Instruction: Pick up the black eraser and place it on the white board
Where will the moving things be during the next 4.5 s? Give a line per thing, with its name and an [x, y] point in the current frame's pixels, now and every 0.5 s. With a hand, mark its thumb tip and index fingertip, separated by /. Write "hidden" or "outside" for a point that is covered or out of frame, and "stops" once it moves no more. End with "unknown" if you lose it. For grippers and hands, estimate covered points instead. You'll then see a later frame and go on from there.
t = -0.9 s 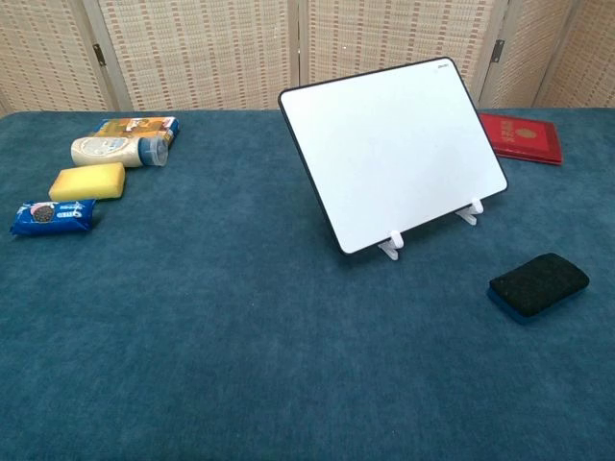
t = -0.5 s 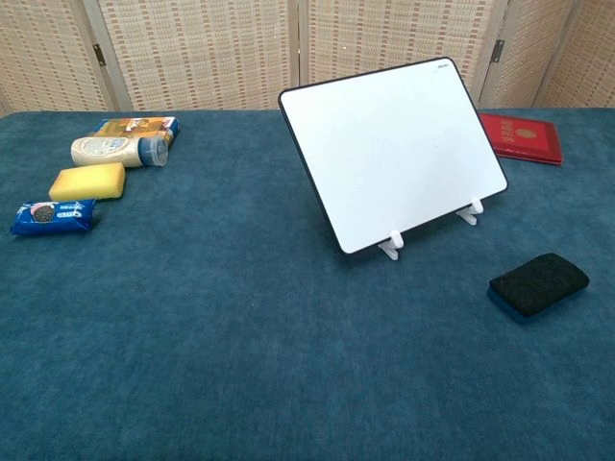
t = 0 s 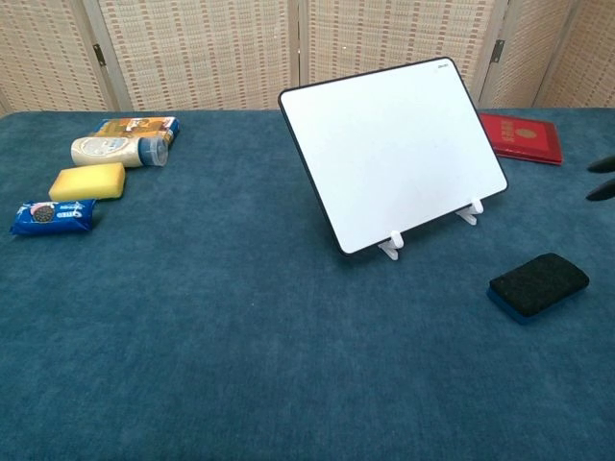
black and blue eraser: [538, 287] [538, 287] [538, 287] [542, 289] [546, 179] [477, 143] [439, 147] [430, 156] stops
silver and black robot hand: [613, 264]/[588, 198] [613, 303]/[534, 248] [577, 310]/[508, 259] [554, 309]/[513, 272] [554, 204]/[528, 157] [482, 166]/[460, 124] [444, 168]/[425, 130] [435, 178]/[406, 124] [456, 165]/[417, 79] outside

